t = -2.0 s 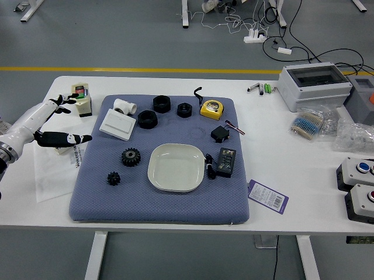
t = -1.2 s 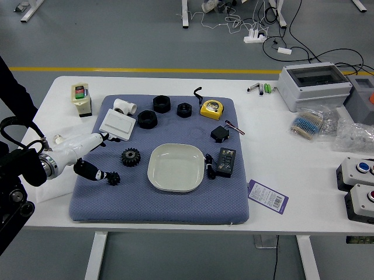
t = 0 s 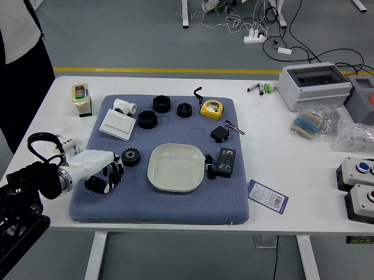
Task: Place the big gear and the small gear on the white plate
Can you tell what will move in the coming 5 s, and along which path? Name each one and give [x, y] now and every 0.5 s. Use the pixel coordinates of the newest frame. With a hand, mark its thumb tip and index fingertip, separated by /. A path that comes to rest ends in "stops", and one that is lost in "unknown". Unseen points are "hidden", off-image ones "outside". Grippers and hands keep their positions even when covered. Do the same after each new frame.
small black gear: [115, 178] [123, 160] [165, 159] [178, 180] [179, 185] stops
white and black robot hand: [113, 184]/[122, 173] [122, 168]/[131, 155] [163, 168]/[173, 155] [176, 179]/[187, 151] [154, 173]/[162, 139] [117, 176]/[127, 141] [102, 184]/[117, 147] [95, 183]/[111, 146] [91, 180]/[110, 145] [103, 174]/[122, 139] [123, 167]/[139, 134]

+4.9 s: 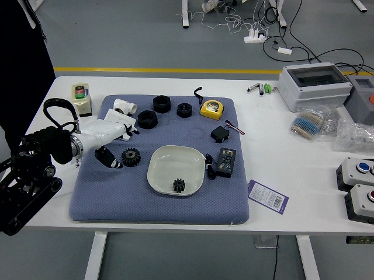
big black gear: [131, 157] [131, 157] [131, 157] [130, 156] [134, 144] [169, 149] [181, 150] [188, 162] [190, 165] stops
white and black robot hand: [122, 166]/[138, 132] [127, 171]/[142, 140] [130, 172]/[142, 145] [129, 167]/[137, 149] [132, 156]/[141, 137] [167, 161]/[177, 142] [180, 162]/[190, 143] [175, 169]/[187, 139] [168, 130]/[168, 102] [126, 85]/[118, 68] [79, 83]/[80, 66]

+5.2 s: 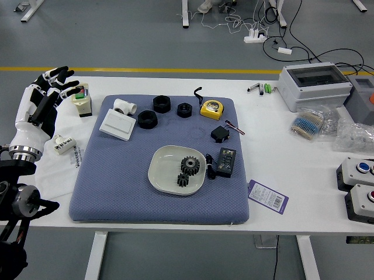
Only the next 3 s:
white and black robot hand: [61, 86]/[67, 68] [44, 73]/[53, 67] [25, 75]/[37, 73] [12, 86]/[27, 85] [4, 96]/[17, 94] [1, 100]/[15, 97] [2, 98]/[25, 96]

